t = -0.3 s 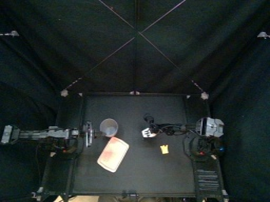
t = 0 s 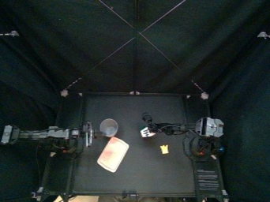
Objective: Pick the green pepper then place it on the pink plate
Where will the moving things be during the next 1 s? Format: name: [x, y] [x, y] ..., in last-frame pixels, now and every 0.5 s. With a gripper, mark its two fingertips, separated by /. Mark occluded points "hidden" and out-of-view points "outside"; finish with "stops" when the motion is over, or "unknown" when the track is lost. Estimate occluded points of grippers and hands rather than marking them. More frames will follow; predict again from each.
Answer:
green pepper: [143, 129] [130, 141] [116, 151]
right gripper: [142, 132]/[145, 128] [129, 143]/[132, 139] [115, 153]/[118, 149]

